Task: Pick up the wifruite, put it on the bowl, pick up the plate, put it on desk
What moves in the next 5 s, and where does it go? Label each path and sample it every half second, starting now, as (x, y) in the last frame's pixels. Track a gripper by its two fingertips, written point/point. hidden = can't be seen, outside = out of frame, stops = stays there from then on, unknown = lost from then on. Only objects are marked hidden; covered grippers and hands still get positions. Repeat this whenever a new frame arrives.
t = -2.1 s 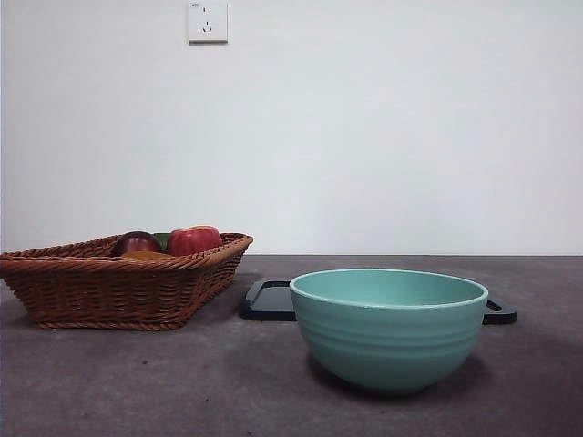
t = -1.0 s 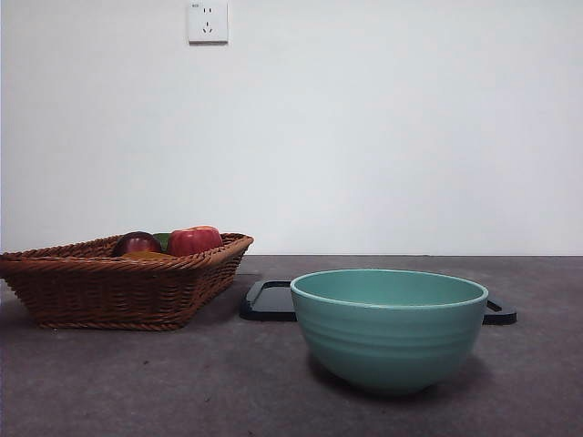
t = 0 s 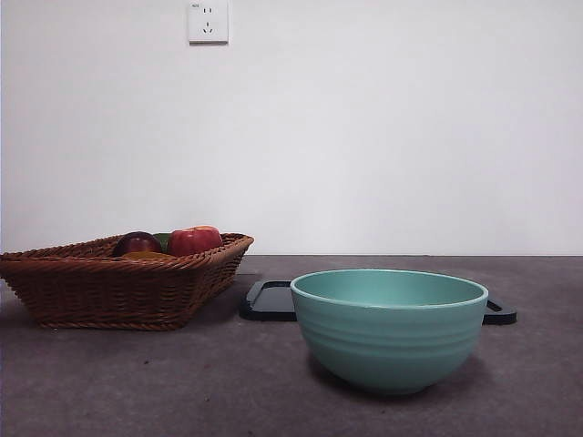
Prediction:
brown kiwi fruit: (145, 273) (145, 273) (145, 273) (145, 273) (145, 274) (152, 241) (244, 176) (394, 207) (390, 294) (383, 310) (381, 330)
left gripper: outside outside (30, 178)/(124, 123) (59, 217)/(148, 176) (100, 273)/(177, 252) (121, 256)/(188, 242) (214, 204)/(296, 178) (356, 242)/(463, 211) (355, 314)/(452, 310) (347, 314)/(453, 313) (333, 228)/(449, 207)

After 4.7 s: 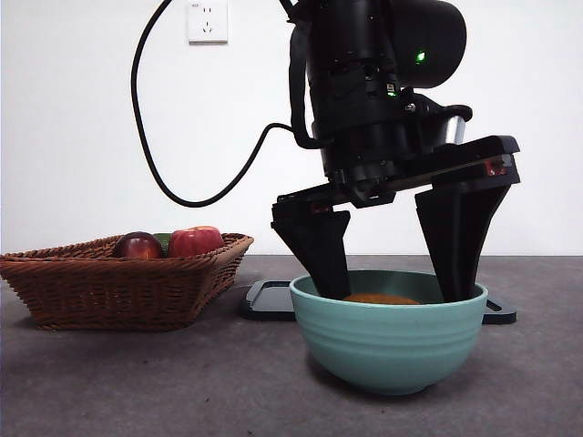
brown kiwi fruit: (381, 329) (381, 330) (381, 330) (381, 330) (381, 330) (381, 330) (379, 326) (356, 274) (343, 254) hidden hidden
teal bowl: (389, 330) (389, 330) (389, 330) (389, 330) (389, 330) (389, 330) (391, 327) (363, 273) (350, 255) (357, 275) (354, 275)
left gripper: (341, 315)/(460, 314) (327, 154)/(439, 116) outside outside outside outside outside outside outside outside outside
right gripper: outside outside outside (515, 77)/(573, 132) (441, 159)/(533, 195) (420, 299)/(508, 319) (442, 317)/(453, 319) (414, 265)/(423, 266) (391, 248)/(398, 250) (398, 265)/(414, 268) (394, 208)/(468, 218)

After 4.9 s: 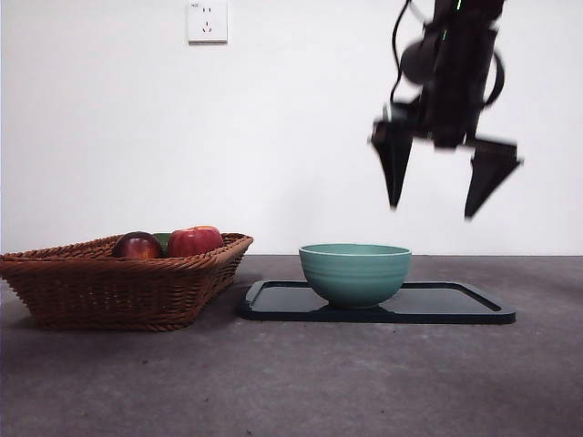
brown kiwi fruit: hidden hidden hidden hidden hidden hidden hidden hidden (346, 202) (283, 110) (168, 168)
left gripper: outside outside (180, 44)/(262, 6) (246, 112)/(328, 70) (303, 196)/(377, 183) (318, 254)/(388, 250) (320, 267)/(387, 269) (323, 278)/(379, 278) (326, 207)/(382, 206) (263, 117)/(320, 114) (149, 171)/(209, 175)

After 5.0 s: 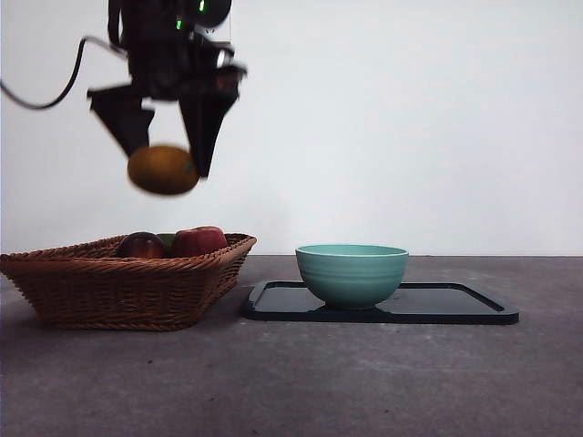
brown kiwi fruit: (163, 170) (136, 263) (132, 272) (129, 277) stops
teal bowl: (350, 276) (350, 276) (350, 276) (350, 276) (350, 276) (350, 276) (351, 275) (370, 243) (370, 276) (369, 319) (368, 329)
left gripper: (145, 173)/(204, 178) (112, 263)/(176, 267) (106, 226)/(181, 226) (103, 204)/(184, 200) outside outside outside outside outside outside outside
right gripper: outside outside outside outside (380, 125)/(470, 172) (355, 254)/(432, 266) (393, 270)/(404, 273) (419, 233)/(428, 235) (428, 264)/(437, 266) (430, 308)/(441, 311) (426, 254)/(485, 271)

